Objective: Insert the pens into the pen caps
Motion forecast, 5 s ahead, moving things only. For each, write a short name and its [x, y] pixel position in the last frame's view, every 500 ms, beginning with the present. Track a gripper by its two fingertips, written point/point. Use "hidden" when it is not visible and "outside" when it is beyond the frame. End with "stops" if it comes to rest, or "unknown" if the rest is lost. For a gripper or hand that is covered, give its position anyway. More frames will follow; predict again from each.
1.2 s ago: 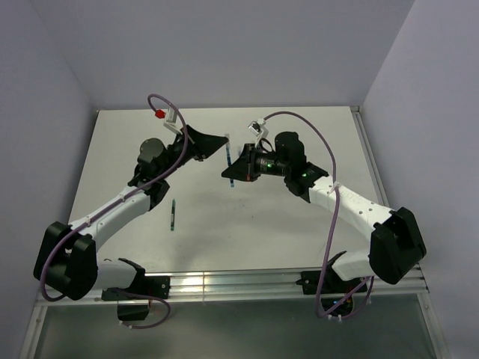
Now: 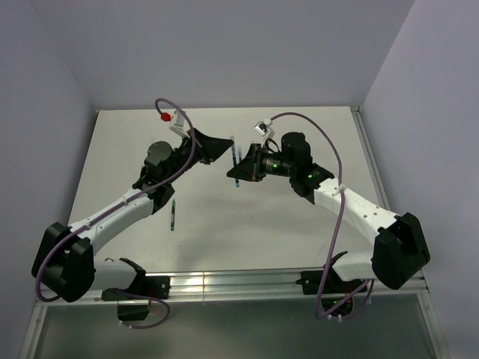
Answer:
blue pen: [235, 164] [236, 165] [237, 166] [237, 167] [244, 158] [260, 140] [269, 140] [271, 148] [269, 155] stops
clear pen cap: [233, 141] [233, 143] [234, 143] [234, 144] [243, 136] [259, 121] hidden hidden hidden hidden [263, 146]
robot's left gripper: [232, 142]/[233, 142] [232, 143]/[233, 143] [234, 144]/[235, 144] [234, 146]/[235, 145] [234, 146]/[241, 146] [186, 134]/[199, 129] [173, 150]/[188, 147] [176, 154]/[190, 151] stops
robot's right gripper: [228, 172]/[229, 172] [229, 172]/[230, 172] [230, 173]/[231, 173] [231, 174]/[231, 174] [237, 164]/[237, 164] [249, 142]/[250, 142] [273, 155]/[274, 155] [272, 158]/[273, 158] [268, 162]/[269, 162] stops

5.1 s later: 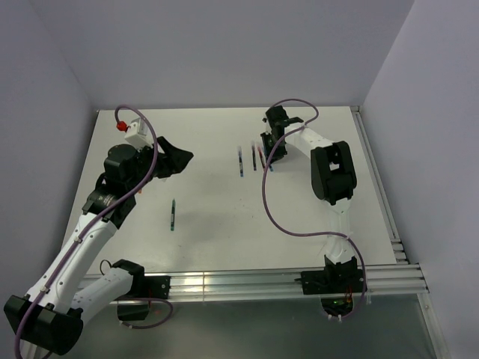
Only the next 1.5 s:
robot's right gripper: [267, 162]/[271, 162] [266, 159]/[275, 158] [268, 128]/[287, 129] [288, 142]/[311, 144]

